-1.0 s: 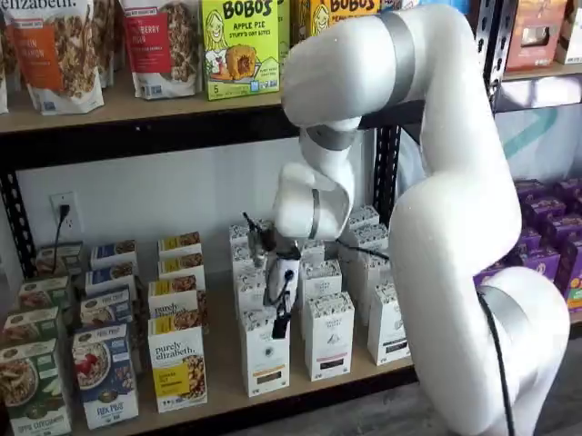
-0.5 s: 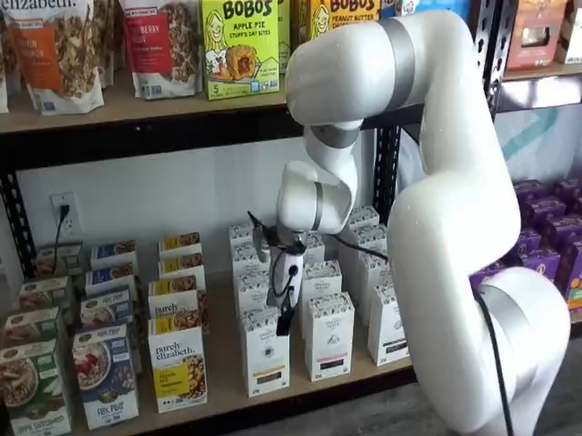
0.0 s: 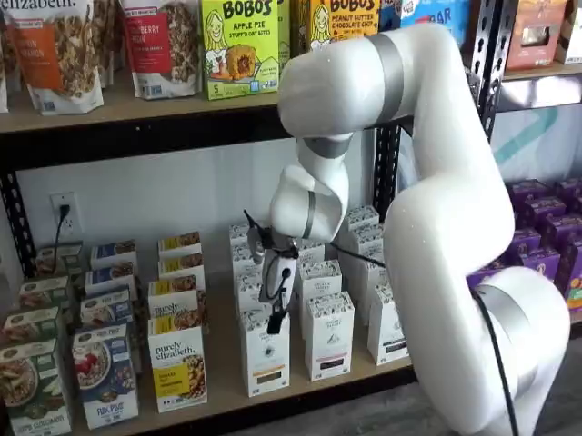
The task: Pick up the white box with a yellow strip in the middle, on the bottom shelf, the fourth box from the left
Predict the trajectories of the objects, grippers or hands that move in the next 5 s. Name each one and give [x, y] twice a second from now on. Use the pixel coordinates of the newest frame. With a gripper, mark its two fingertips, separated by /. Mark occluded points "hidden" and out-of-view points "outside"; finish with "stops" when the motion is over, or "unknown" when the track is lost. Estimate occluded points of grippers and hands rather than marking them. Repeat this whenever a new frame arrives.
white box with yellow strip: [266, 352] [266, 352] [266, 352] [266, 352] [266, 352] [266, 353] [266, 353] [267, 352] [270, 356] [275, 361] [281, 366]
gripper: [274, 330]/[265, 302] [270, 327]/[263, 300] [270, 329]/[262, 303] [272, 335]/[264, 309] [269, 340]/[262, 313] [268, 340]/[262, 318] [270, 339]/[264, 319] [270, 336]/[266, 319] [272, 337]/[267, 320] [277, 344]/[272, 327] [285, 354]/[279, 336]

